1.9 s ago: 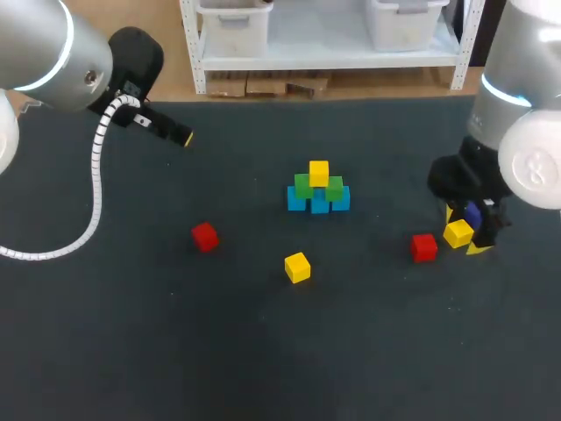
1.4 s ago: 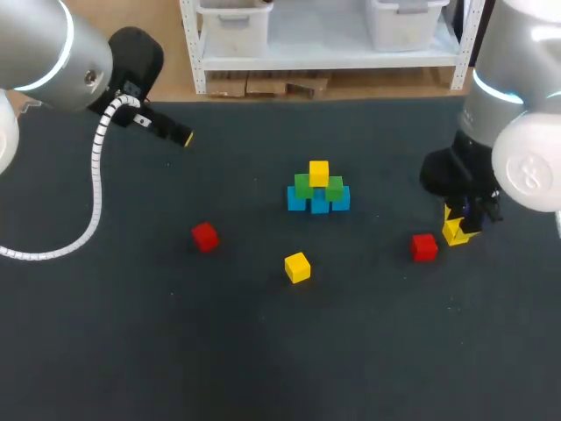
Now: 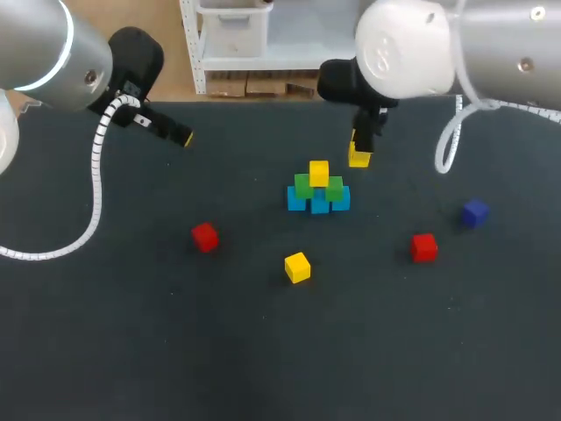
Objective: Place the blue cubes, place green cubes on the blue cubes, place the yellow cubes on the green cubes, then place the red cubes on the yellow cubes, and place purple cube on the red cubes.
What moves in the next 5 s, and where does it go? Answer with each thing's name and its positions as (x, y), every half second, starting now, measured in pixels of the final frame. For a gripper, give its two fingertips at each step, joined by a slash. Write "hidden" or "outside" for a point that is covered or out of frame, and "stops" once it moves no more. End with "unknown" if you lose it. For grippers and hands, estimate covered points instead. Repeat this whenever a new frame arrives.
yellow cube: (359, 154) (349, 161) (345, 166) (342, 170) (340, 171) stops
robot's right gripper: (359, 158)/(358, 146) (347, 166)/(346, 154) (344, 170)/(343, 158) (343, 174)/(342, 162) (341, 175)/(339, 163) (340, 176)/(339, 164) (338, 176)/(337, 164) (338, 177)/(337, 165) (339, 184)/(337, 162) (341, 180)/(340, 154) (372, 161)/(372, 125)

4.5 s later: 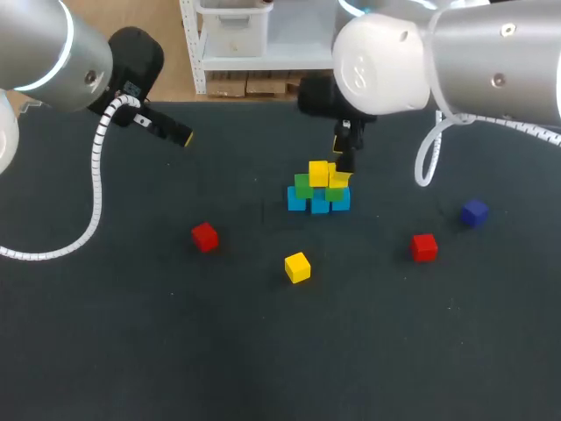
robot's left gripper: (141, 115)/(184, 139) (141, 115)/(184, 139) (141, 115)/(184, 139) (141, 115)/(184, 139) (141, 115)/(184, 139) (141, 115)/(184, 139) (147, 119)/(189, 143) (200, 158)/(240, 190) (255, 220)/(282, 260) (286, 242)/(305, 282) (293, 248)/(311, 288)
robot's right gripper: (342, 179)/(340, 153) (375, 159)/(375, 123) (421, 125)/(431, 87) (464, 127)/(480, 89) (475, 132)/(495, 91) stops

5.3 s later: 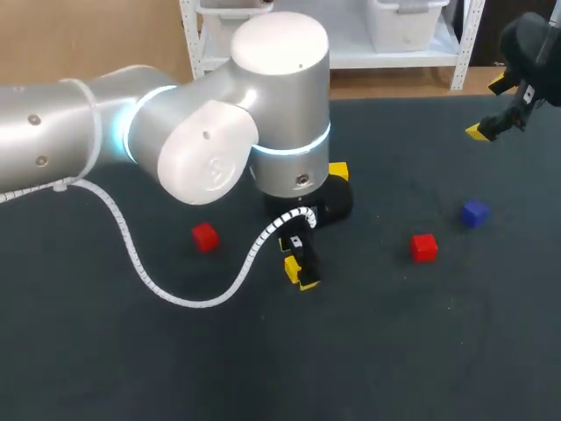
yellow cube: (297, 268) (296, 266) (275, 205) (283, 186) (290, 169) (293, 171) (297, 172) stops
robot's left gripper: (288, 248)/(306, 285) (290, 255)/(297, 269) (270, 194)/(274, 209) (276, 172)/(278, 187) (288, 157)/(289, 171) (296, 157)/(297, 171) (295, 161)/(296, 174) (294, 160)/(296, 173) (292, 161)/(293, 174) (295, 162)/(296, 175) (296, 166)/(297, 178)

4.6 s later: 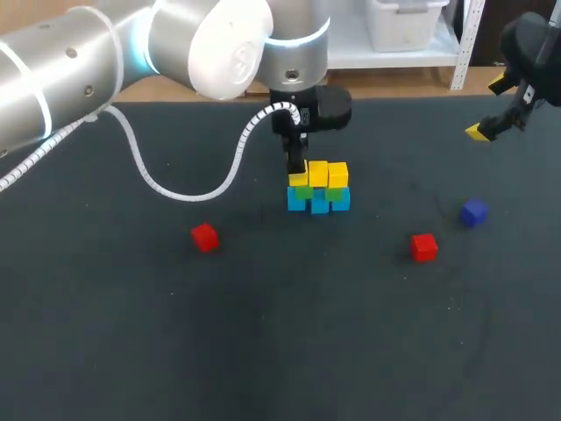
red cube: (205, 237) (205, 237) (205, 237) (205, 237) (205, 237) (205, 237) (208, 236) (221, 223) (239, 166) (271, 141) (295, 144)
robot's left gripper: (296, 163)/(297, 176) (295, 164)/(297, 181) (273, 143)/(286, 180) (239, 161)/(262, 197) (201, 189)/(228, 225) (187, 220)/(216, 252) (195, 233)/(208, 249) (208, 219)/(216, 230) (220, 153)/(225, 167) (262, 126)/(265, 140) (293, 132)/(295, 145)

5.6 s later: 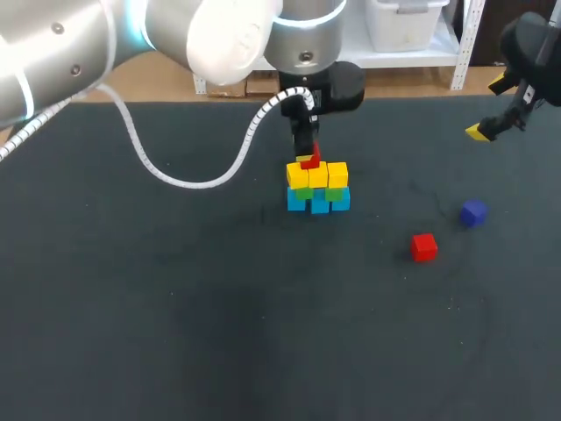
robot's left gripper: (301, 143)/(303, 156) (299, 145)/(301, 158) (300, 146)/(302, 159) (299, 142)/(302, 164) (283, 120)/(300, 160) (219, 91)/(254, 130) (128, 82)/(179, 109) (93, 100)/(148, 121) (98, 99)/(152, 120) stops

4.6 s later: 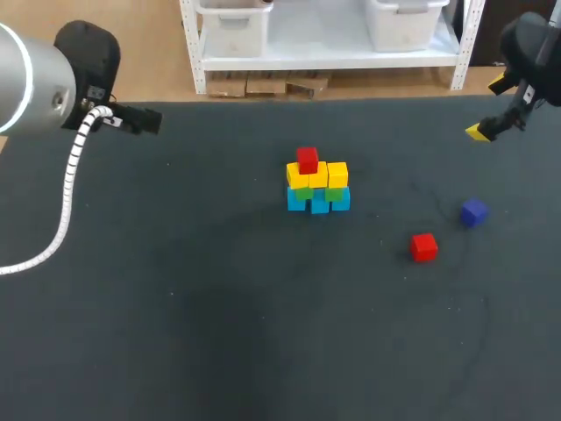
red cube: (423, 247) (423, 247) (423, 247) (423, 247) (423, 247) (423, 248) (425, 230) (411, 182) (376, 145) (351, 148) (337, 157)
robot's right gripper: (473, 133)/(493, 92) (464, 142)/(480, 99) (452, 207)/(442, 158) (458, 261)/(432, 216) (428, 273)/(410, 231) (435, 269)/(420, 231) (425, 247)/(421, 233) (420, 175)/(419, 160) (371, 152)/(371, 137) (354, 152)/(354, 138) (339, 164)/(338, 149)

